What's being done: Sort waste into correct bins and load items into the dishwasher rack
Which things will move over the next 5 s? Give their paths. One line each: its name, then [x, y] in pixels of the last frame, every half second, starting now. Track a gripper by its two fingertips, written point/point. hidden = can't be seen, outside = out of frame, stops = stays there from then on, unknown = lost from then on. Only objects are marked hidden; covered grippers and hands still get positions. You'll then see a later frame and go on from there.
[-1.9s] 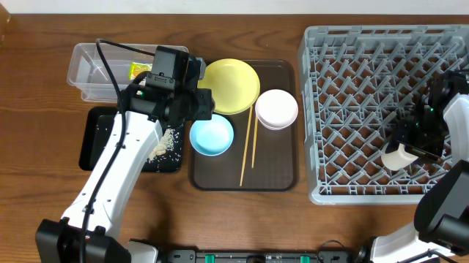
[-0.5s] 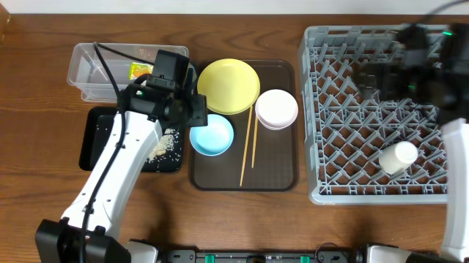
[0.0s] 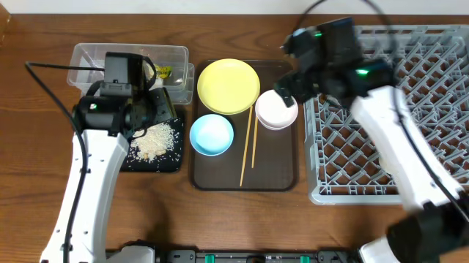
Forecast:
pink bowl: [276, 110] [276, 110] [270, 116] [265, 123] [262, 126] [290, 70] [332, 30] [356, 25] [346, 37] [342, 35] [338, 34]
wooden chopstick: [246, 146] [246, 146] [240, 145] [234, 143] stops
wooden chopstick: [256, 129] [256, 129] [251, 128] [245, 127] stops
robot's right gripper: [275, 88]/[305, 69] [270, 99]/[295, 82] [267, 121]/[284, 102] [274, 114]/[276, 111] [276, 112]/[276, 112] [304, 58]/[304, 58] [369, 2]/[369, 2] [364, 27]/[364, 27] [349, 30]/[349, 30] [360, 13]/[360, 13] [351, 25]/[351, 25]

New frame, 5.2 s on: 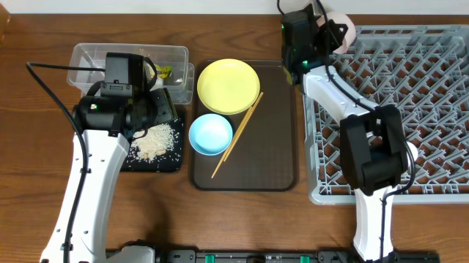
pink bowl: [336, 33] [332, 39] [322, 47] hidden [322, 52] stops
light blue bowl: [210, 134] [210, 134] [210, 134] [210, 134] [210, 134] [213, 131] [229, 113] [244, 96] [355, 68] [436, 45] [401, 44]
robot's left gripper: [147, 113]/[170, 106] [147, 113]/[170, 106] [147, 113]/[170, 106] [146, 114]/[169, 106] [100, 133]/[120, 117] [95, 135]/[115, 118] stops
robot's right gripper: [345, 28]/[345, 28] [335, 36]/[340, 33] [319, 60]/[341, 49] [287, 66]/[323, 52] [229, 108]/[246, 98] [226, 133]/[237, 128] [236, 130]/[236, 130] [268, 84]/[268, 84] [380, 33]/[380, 33] [439, 24]/[439, 24] [407, 35]/[407, 35]

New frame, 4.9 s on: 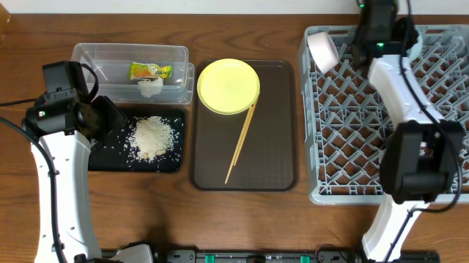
light blue bowl: [405, 44] [385, 46] [369, 59] [361, 69] [361, 69] [361, 69] [361, 69] [361, 69] [361, 69] hidden hidden
yellow plate: [229, 86] [229, 86] [229, 86] [229, 86] [229, 86] [229, 86] [229, 86] [240, 79] [311, 54] [366, 60] [361, 73]
robot's right gripper: [415, 34]/[415, 34] [396, 41]/[396, 41] [360, 71]/[376, 68] [329, 46]/[364, 44] [257, 57]/[279, 51] [246, 80]/[263, 77] [256, 82]/[256, 82] [268, 68]/[268, 68] [352, 45]/[352, 45] [427, 50]/[427, 50] [406, 55]/[406, 55]

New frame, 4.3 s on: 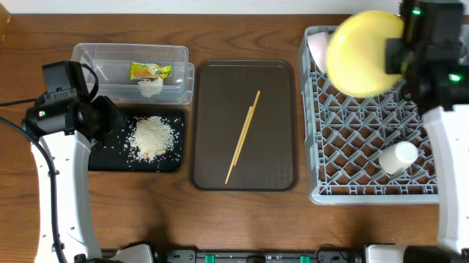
yellow plate: [368, 54] [363, 68] [358, 81] [353, 95] [349, 92] stops
wooden chopstick: [247, 129] [247, 129] [247, 129] [247, 129] [247, 129] [247, 129] [247, 129] [247, 129] [247, 129] [254, 129] [260, 130]
robot's right gripper: [415, 44]/[415, 44] [421, 52]/[421, 52] [397, 59]/[397, 59] [371, 65]/[371, 65] [347, 64]/[386, 49] [297, 55]/[330, 42] [243, 107]/[265, 101] [245, 121]/[267, 118] [248, 123]/[270, 119] [251, 126]/[271, 123] [262, 126]/[262, 126]

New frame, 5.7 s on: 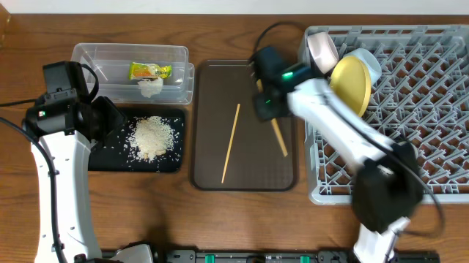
wooden chopstick: [231, 143] [231, 143] [231, 143] [231, 143] [231, 143] [231, 143] [238, 145] [255, 133] [276, 112] [316, 116] [323, 132]
wooden chopstick: [272, 116] [328, 102] [322, 123] hidden hidden hidden hidden hidden hidden hidden hidden
robot's right gripper: [275, 105]/[275, 105] [326, 97]/[326, 97] [321, 115]/[322, 115] [316, 116]/[330, 115] [260, 89]/[283, 83] [225, 135]/[243, 128] [238, 137]/[246, 135] [247, 134]/[247, 134] [269, 104]/[269, 104] [325, 102]/[325, 102] [316, 117]/[325, 116]

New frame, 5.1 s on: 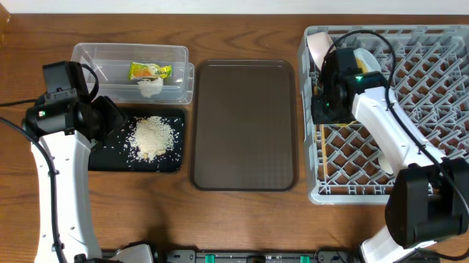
robot's left gripper: [96, 136]/[117, 118] [126, 120]/[154, 108] [130, 120]/[159, 110] [130, 120]/[159, 110] [130, 120]/[159, 110] [130, 120]/[159, 110] [130, 120]/[159, 110] [130, 120]/[159, 110] [130, 120]/[160, 110] [130, 120]/[160, 110] [135, 124]/[166, 117]
robot's right gripper: [315, 116]/[331, 116] [307, 111]/[327, 111] [321, 89]/[324, 89] [290, 112]/[290, 112] [298, 126]/[298, 126] [303, 128]/[303, 128] [305, 129]/[305, 129] [307, 128]/[307, 128] [311, 130]/[311, 130] [308, 123]/[308, 123] [302, 98]/[329, 96]

